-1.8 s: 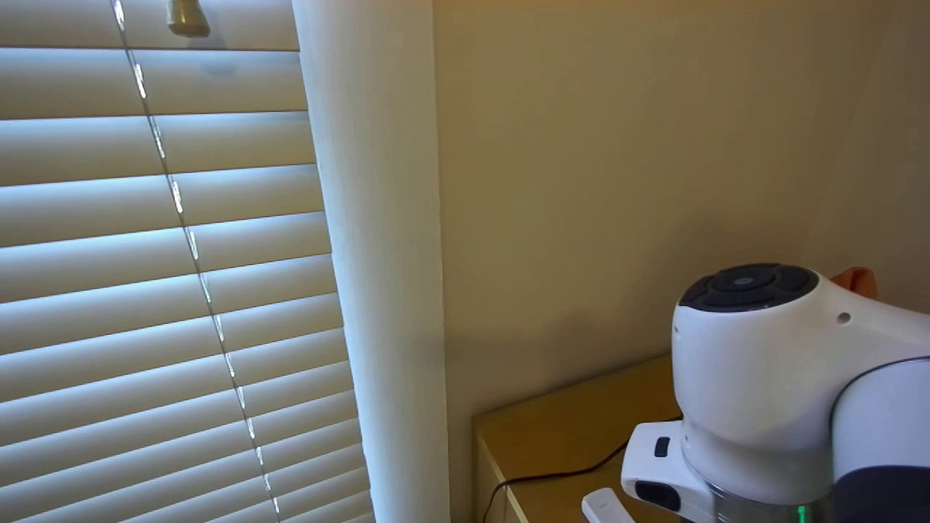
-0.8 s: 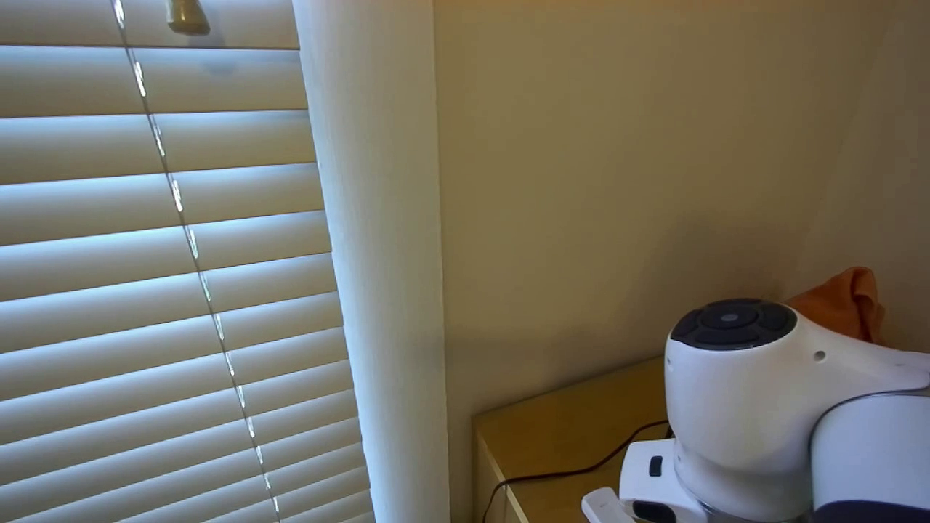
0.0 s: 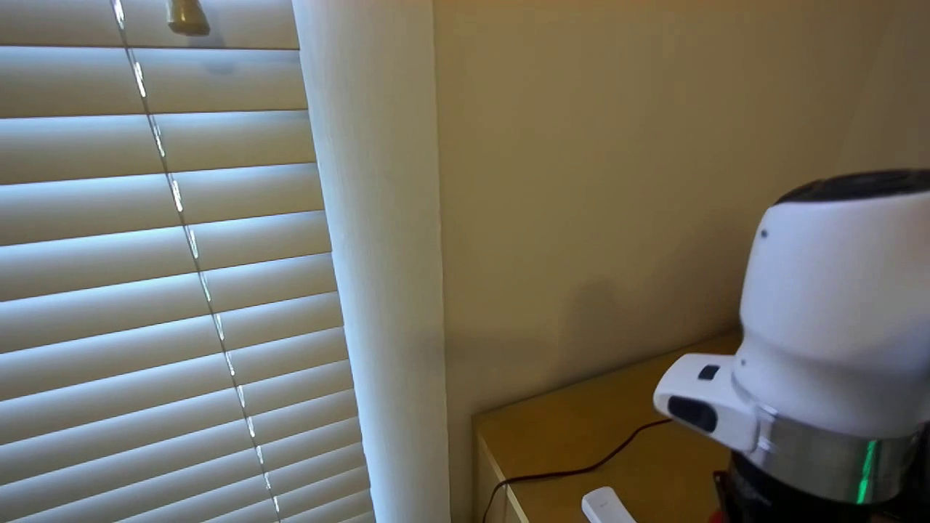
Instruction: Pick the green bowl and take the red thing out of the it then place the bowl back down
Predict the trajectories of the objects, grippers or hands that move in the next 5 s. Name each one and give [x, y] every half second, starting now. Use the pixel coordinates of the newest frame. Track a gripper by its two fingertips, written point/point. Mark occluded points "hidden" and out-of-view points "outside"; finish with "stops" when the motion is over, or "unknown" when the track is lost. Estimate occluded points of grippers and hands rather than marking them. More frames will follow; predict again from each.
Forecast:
green bowl: hidden hidden [924, 474] [910, 450] [853, 385] [848, 387] hidden hidden hidden hidden hidden
small red object: hidden hidden hidden hidden [850, 420] [839, 415] hidden hidden [745, 465] stops
gripper: outside [911, 490]/[913, 493] outside outside [878, 361]/[876, 362] [868, 346]/[866, 348] outside outside outside outside outside

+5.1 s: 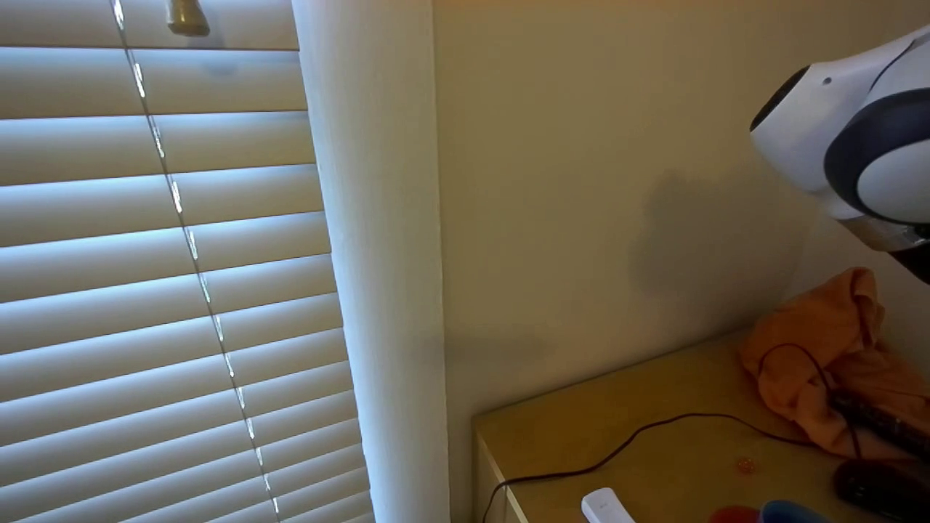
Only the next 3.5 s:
green bowl: hidden [926, 388] [882, 414] [821, 399] [761, 384] [735, 381] [732, 385] [729, 389]
gripper: outside outside outside [826, 376]/[823, 376] [791, 374]/[788, 374] [786, 405]/[783, 404] [754, 389]/[752, 388] [786, 396]/[752, 381]

